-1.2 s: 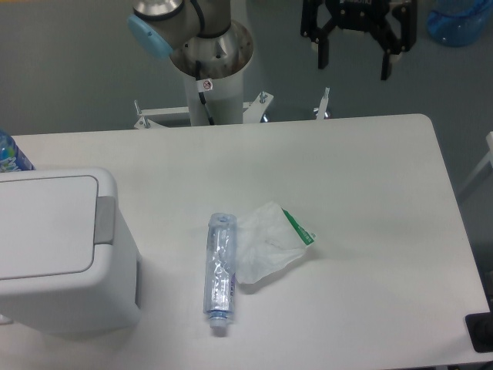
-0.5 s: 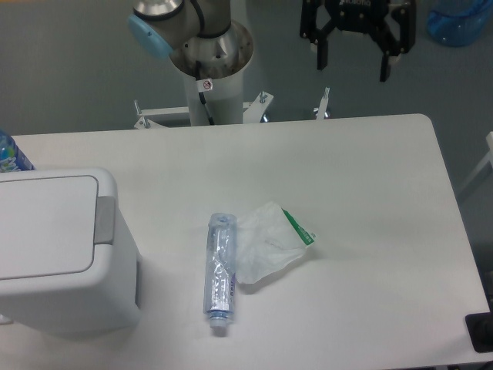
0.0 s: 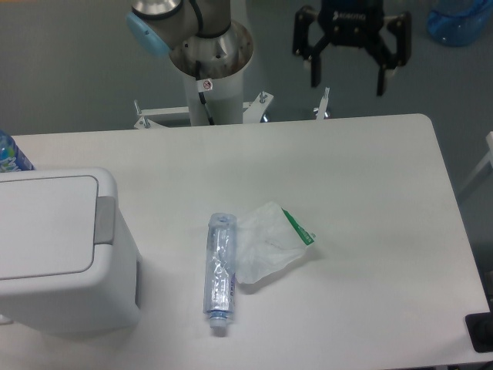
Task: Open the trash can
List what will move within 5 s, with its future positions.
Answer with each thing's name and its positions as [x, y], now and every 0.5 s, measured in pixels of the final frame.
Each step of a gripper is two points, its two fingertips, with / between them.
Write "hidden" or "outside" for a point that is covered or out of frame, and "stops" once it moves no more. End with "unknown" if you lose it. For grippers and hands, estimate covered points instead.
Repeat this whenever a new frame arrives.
gripper: [383, 89]/[322, 83] [335, 140]/[272, 137] [273, 176]/[211, 172] [228, 196]/[166, 191] [188, 215]/[128, 205] [182, 224]/[121, 218] [179, 225]/[118, 220] [172, 225]/[111, 220] stops

